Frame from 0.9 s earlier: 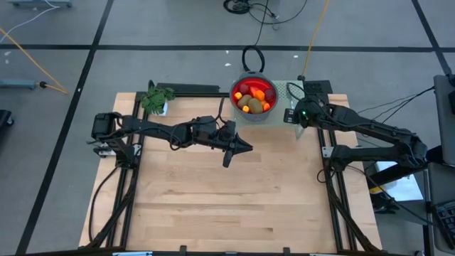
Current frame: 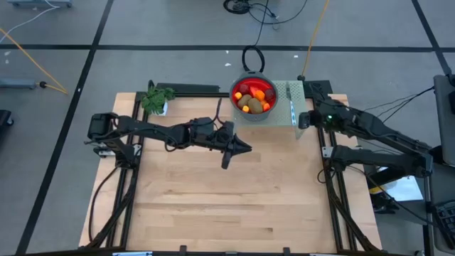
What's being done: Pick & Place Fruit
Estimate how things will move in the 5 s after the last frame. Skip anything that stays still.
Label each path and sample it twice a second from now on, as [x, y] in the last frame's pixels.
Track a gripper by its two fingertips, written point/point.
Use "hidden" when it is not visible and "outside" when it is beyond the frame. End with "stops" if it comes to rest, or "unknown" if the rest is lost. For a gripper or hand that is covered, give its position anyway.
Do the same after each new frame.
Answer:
robot's left gripper: [252, 149]/[252, 150] [249, 150]/[249, 150] [246, 145]/[246, 145] [221, 133]/[221, 133] [204, 136]/[204, 136] [202, 136]/[202, 136] [191, 137]/[191, 137] [189, 138]/[189, 138] [188, 134]/[188, 134] stops
robot's right gripper: [301, 114]/[302, 114] [309, 113]/[309, 113] [313, 113]/[313, 113] [315, 113]/[315, 113] [315, 114]/[315, 114] [302, 119]/[302, 119] [298, 122]/[298, 122] [290, 133]/[290, 133] [281, 143]/[281, 143] [289, 145]/[289, 145] [290, 144]/[290, 144]

